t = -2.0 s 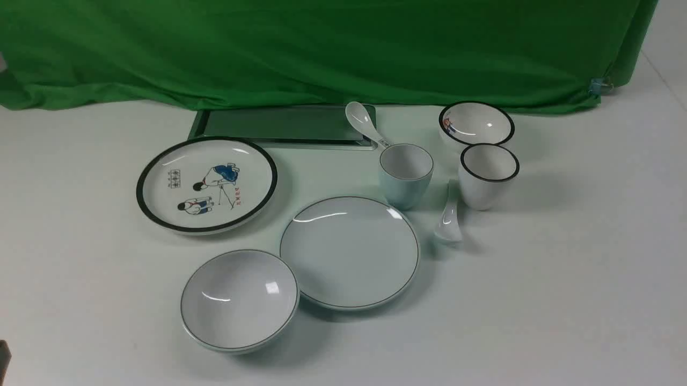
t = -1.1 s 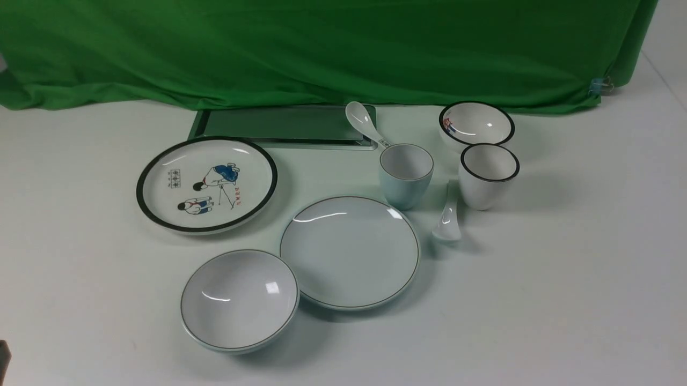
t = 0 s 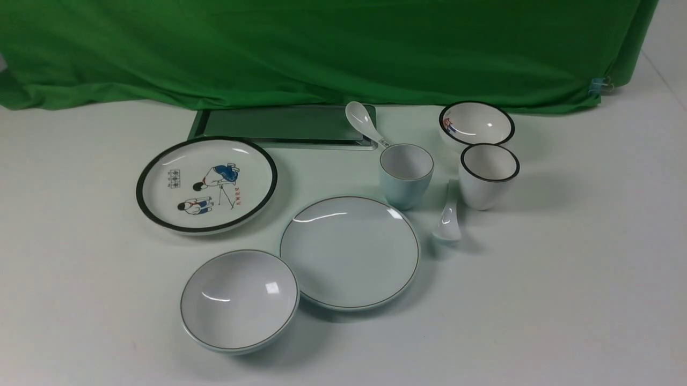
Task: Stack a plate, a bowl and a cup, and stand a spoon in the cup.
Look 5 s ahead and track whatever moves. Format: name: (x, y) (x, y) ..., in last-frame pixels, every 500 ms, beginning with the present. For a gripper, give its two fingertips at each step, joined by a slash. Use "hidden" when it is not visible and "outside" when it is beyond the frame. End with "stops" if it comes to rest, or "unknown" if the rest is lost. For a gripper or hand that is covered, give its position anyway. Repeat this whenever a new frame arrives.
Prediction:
pale blue bowl: (239, 301) (239, 301) (239, 301) (238, 302) (261, 263) (327, 223) (360, 238) stops
pale blue cup: (406, 176) (406, 176) (406, 176) (406, 176) (409, 171) (410, 170) (411, 170) (413, 170) (416, 170) (401, 160) (365, 229)
robot's left gripper: outside outside (143, 248)/(148, 248) (179, 289)/(219, 293) (219, 226)/(222, 227) (291, 216)/(293, 216) (314, 224)/(326, 227) (236, 111)/(280, 129) (78, 126)/(90, 130) (44, 300)/(48, 301) (79, 305)/(83, 305)
robot's right gripper: outside outside (548, 255)/(550, 254) (508, 260)/(510, 258) (507, 265)/(509, 262) (503, 262)/(506, 259) (468, 208)/(487, 193) (431, 135)/(455, 125) (430, 154)/(436, 151) (403, 136)/(407, 133) (380, 205)/(385, 202)

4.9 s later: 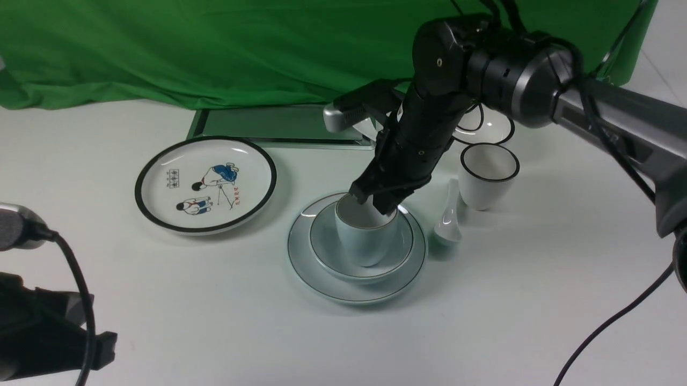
plain ceramic spoon: (449, 216) (449, 216) (449, 216) (449, 216) (455, 212) (462, 209) (419, 151) (364, 156) (358, 191) (358, 199) (356, 199)
white cup with black rim: (488, 176) (489, 175) (491, 174) (492, 174) (496, 169) (501, 165) (506, 163) stops
robot's left gripper: (79, 304)/(83, 305) (81, 304)/(85, 305) (91, 302)/(95, 302) (95, 296)/(99, 297) (96, 294)/(100, 295) (98, 291)/(102, 292) (99, 289)/(103, 290) (110, 284)/(113, 285) (111, 285)/(115, 286) (26, 253)/(30, 254) (6, 268)/(11, 271)
robot's right gripper: (380, 206)/(384, 202) (373, 197)/(399, 179) (450, 184)/(457, 182) (434, 184)/(461, 183) (434, 200)/(457, 199) (444, 196)/(455, 194) (406, 135)/(417, 129) (338, 132)/(351, 126) (332, 168)/(356, 154) (436, 82)/(437, 81) (617, 302)/(617, 301)

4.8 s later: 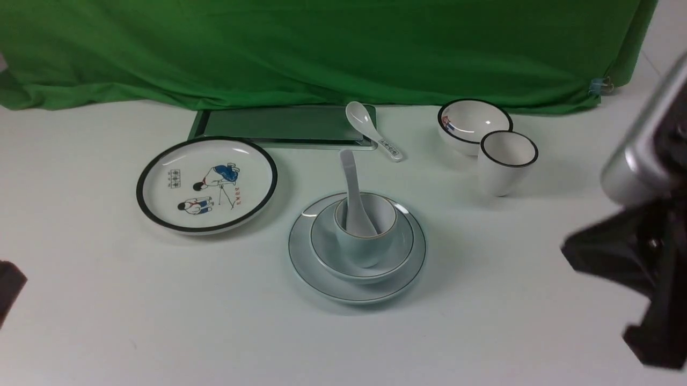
robot's left gripper: outside/(5, 270) (16, 276)/(21, 278) (18, 278)/(23, 281) (18, 278)/(23, 281) (18, 278)/(23, 281) (5, 280)/(10, 282) (20, 344)/(25, 344) (28, 350)/(32, 351) stops
robot's right gripper: (572, 240)/(572, 238) (658, 361)/(659, 359) outside outside outside outside outside outside outside stops

